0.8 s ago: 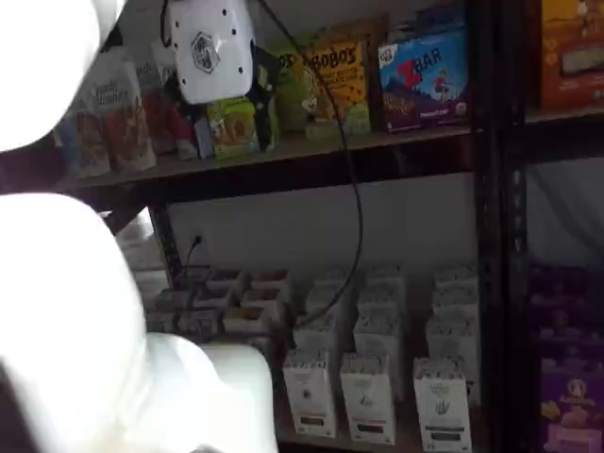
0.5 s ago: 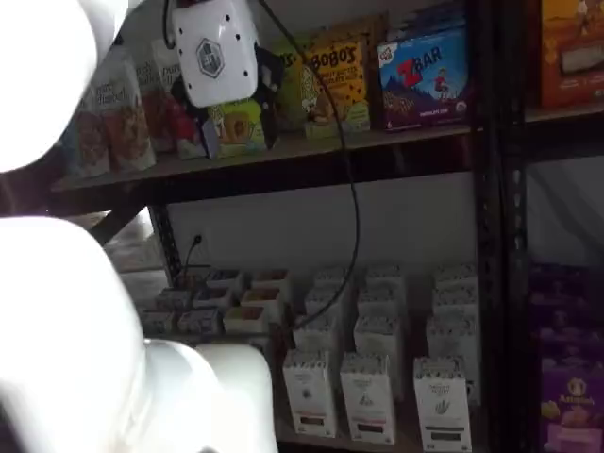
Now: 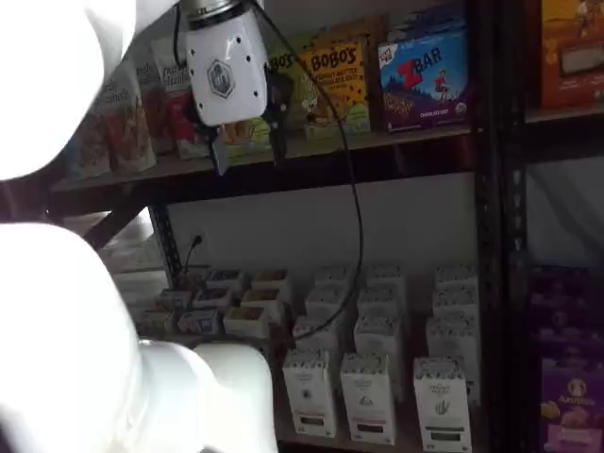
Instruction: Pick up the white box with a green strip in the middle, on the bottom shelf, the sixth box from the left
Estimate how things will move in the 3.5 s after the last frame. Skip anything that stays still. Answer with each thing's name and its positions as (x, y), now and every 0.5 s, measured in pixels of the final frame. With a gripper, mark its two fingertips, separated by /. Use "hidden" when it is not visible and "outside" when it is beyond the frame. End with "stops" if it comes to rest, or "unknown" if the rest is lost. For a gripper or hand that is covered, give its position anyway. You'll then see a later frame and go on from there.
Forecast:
gripper: (225, 161)/(279, 153) (255, 217)/(306, 211) (283, 264)/(331, 260) (306, 311)/(352, 308) (317, 342)/(361, 342) (340, 356)/(381, 353) (356, 357)/(397, 356) (381, 363)/(420, 362)

